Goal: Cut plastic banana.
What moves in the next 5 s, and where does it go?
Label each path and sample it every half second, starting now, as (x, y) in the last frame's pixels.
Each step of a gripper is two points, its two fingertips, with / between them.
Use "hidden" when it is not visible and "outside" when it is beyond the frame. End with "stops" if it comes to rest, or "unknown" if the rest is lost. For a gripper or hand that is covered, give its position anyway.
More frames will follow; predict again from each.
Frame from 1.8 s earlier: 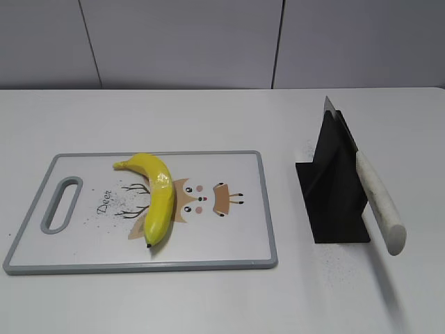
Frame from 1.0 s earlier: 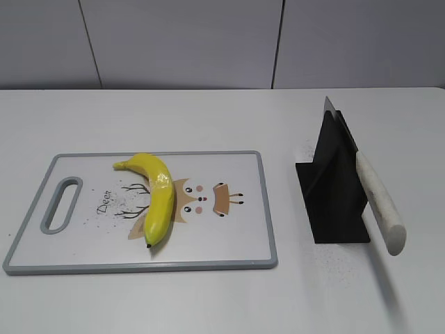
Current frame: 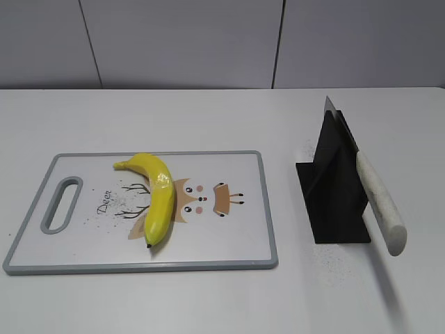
white-handled knife: (359, 164) (359, 164) (359, 164) (366, 139) (372, 113) (372, 39) (280, 28) (235, 54) (204, 85) (180, 114) (190, 166)
robot's left gripper: outside outside outside outside outside outside outside (16, 49)/(28, 86) (103, 82)/(107, 113) (114, 128)/(115, 130) (128, 190)/(129, 192)
robot's right gripper: outside (416, 179)/outside (350, 208)/(395, 209) (361, 227)/(375, 228) (373, 164)/(388, 166) (384, 72)/(400, 71) (305, 56)/(313, 50) (258, 105)/(258, 97) (238, 118)/(237, 110) (236, 119)/(235, 111) (241, 185)/(242, 177)

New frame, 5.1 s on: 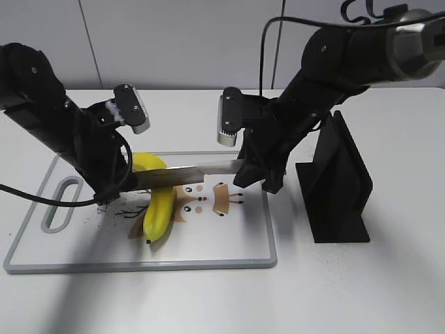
white-handled knife: (191, 175) (187, 159) (181, 114) (187, 114) (237, 59) (301, 72) (363, 93) (370, 108) (363, 132) (358, 150) (356, 155)
robot's left gripper: (129, 191)/(130, 193) (126, 183)/(126, 185) (106, 117)/(106, 119) (102, 91)/(111, 132) outside/(21, 91) outside outside outside stops
robot's right gripper: (242, 188)/(242, 179) (243, 177)/(243, 168) (242, 115)/(242, 105) (252, 123)/(251, 113) (281, 72)/(287, 65) (310, 93)/(322, 91) (374, 132)/(389, 133) (382, 137)/(397, 138) (367, 159)/(381, 160) (351, 176)/(382, 177) (374, 185)/(431, 174)

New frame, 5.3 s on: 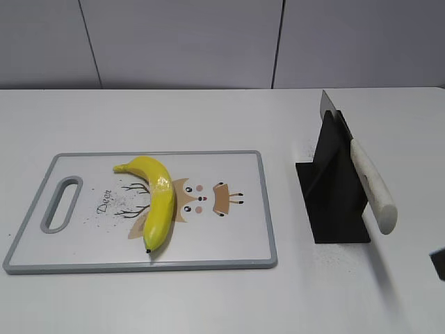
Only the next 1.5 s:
robot's right gripper: (442, 267)/outside outside outside outside

